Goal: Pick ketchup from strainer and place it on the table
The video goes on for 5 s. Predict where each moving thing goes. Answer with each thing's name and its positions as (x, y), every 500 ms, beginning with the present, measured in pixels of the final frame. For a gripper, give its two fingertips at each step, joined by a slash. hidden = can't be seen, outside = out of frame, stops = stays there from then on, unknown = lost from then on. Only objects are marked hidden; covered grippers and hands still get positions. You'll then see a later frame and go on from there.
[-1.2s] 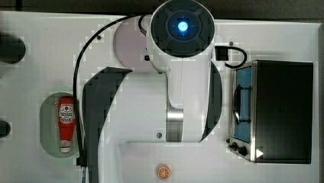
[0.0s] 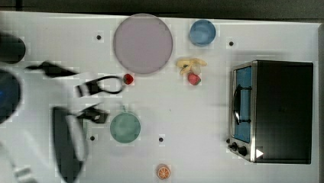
red ketchup bottle: hidden hidden (67, 122) (67, 122) (68, 122) (68, 121) (64, 120) (61, 119) hidden hidden hidden
gripper: (98, 114)/(68, 103) (54, 121)/(23, 117) (56, 125)/(28, 125) (72, 128)/(49, 128) (76, 122)/(56, 122) (72, 121)/(57, 120) (56, 132)/(40, 129) (54, 124)/(36, 122) (96, 99)/(77, 97) (162, 80)/(143, 76) (201, 89)/(185, 84)

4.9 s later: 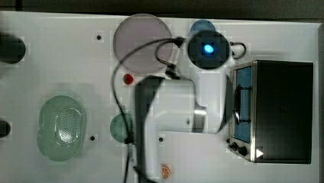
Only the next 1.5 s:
gripper: (197, 85)/(180, 79) (193, 97)/(178, 92) (173, 108)/(160, 104) (179, 108)/(160, 102)

